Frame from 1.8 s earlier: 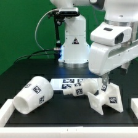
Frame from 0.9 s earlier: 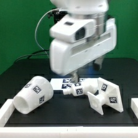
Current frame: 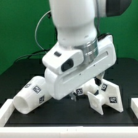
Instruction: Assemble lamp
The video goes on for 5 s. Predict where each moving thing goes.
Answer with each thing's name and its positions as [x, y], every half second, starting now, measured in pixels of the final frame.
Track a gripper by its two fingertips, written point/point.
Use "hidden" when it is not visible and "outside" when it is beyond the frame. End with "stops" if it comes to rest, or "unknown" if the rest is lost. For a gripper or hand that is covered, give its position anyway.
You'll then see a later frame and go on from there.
white lamp base: [107, 97] [107, 97] [107, 97] [104, 96] [101, 96] [97, 91] [96, 84] [93, 77] [90, 77] [86, 84] [90, 89]
gripper: [77, 99]/[96, 86] [76, 101]/[95, 86] [76, 108]/[95, 93] [82, 105]/[91, 99] [86, 102]/[87, 101] [82, 95]/[83, 94] [83, 79]/[84, 78] [77, 70]/[78, 69] [77, 66]/[78, 66] [71, 73]/[72, 73] [77, 72]/[78, 72]

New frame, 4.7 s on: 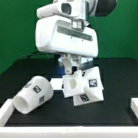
white lamp base: [84, 86] [94, 90] [104, 94] [107, 99] [104, 100] [117, 106] [117, 107] [116, 114] stops
gripper: [71, 74]/[72, 74] [91, 69]/[92, 70] [92, 78]/[93, 79] [96, 84]/[97, 84] [94, 85]/[95, 85] [114, 89]/[115, 89] [114, 90]/[116, 92] [112, 90]/[118, 93] [111, 91]/[118, 93] [109, 87]/[123, 83] [108, 87]/[123, 83]

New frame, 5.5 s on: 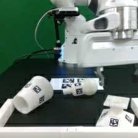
white lamp base: [116, 114] [116, 114] [116, 114] [116, 114] [116, 114] [119, 115] [123, 117] [125, 118] stops
gripper: [108, 85]/[133, 82] [106, 85]/[132, 83] [92, 99]/[122, 99] [95, 100]/[124, 101] [100, 104]/[129, 107] [105, 105]/[127, 107] [110, 108]/[133, 108] [116, 110]/outside [113, 109]/outside [115, 83]/outside [115, 84]/outside

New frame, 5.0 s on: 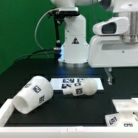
white light bulb: [83, 88] [83, 88] [83, 88] [83, 88] [83, 88] [81, 87] [80, 88] [80, 87] [81, 85] [91, 82] [97, 81]
gripper: [115, 84]/outside [113, 73]/[133, 69] [114, 73]/[128, 68] [98, 73]/[100, 67] [99, 74]/[96, 69] [91, 85]/[87, 78] [85, 91]/[82, 83] [84, 91]/[83, 84] [84, 88]/[85, 82] [85, 85]/[98, 81] [89, 83]/[106, 82]

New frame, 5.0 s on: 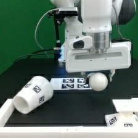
white light bulb: [97, 81] [96, 84] [97, 87] [100, 87] [101, 87] [100, 87] [96, 87] [94, 87] stops
gripper: [89, 83]/[106, 82] [88, 86]/[105, 86] [90, 89]/[107, 89] [90, 89]/[110, 89] [92, 86]/[113, 86] [90, 85]/[111, 85] [87, 84]/[108, 84] [85, 81]/[106, 83] [84, 84]/[105, 86] [83, 87]/[103, 89] [85, 87]/[101, 89]

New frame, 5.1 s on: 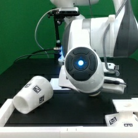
white light bulb: [93, 87] [99, 69] [108, 61] [117, 56] [125, 60] [124, 63] [124, 69] [126, 75] [129, 80] [130, 84] [129, 85]
gripper: [85, 87]/[101, 89] [89, 71]/[108, 71] [94, 71]/[114, 71] [104, 59]/[126, 57] [112, 59]/[137, 57] [114, 62]/outside [111, 69]/[137, 68] [115, 75]/outside [118, 79]/outside [118, 84]/outside [118, 85]/outside

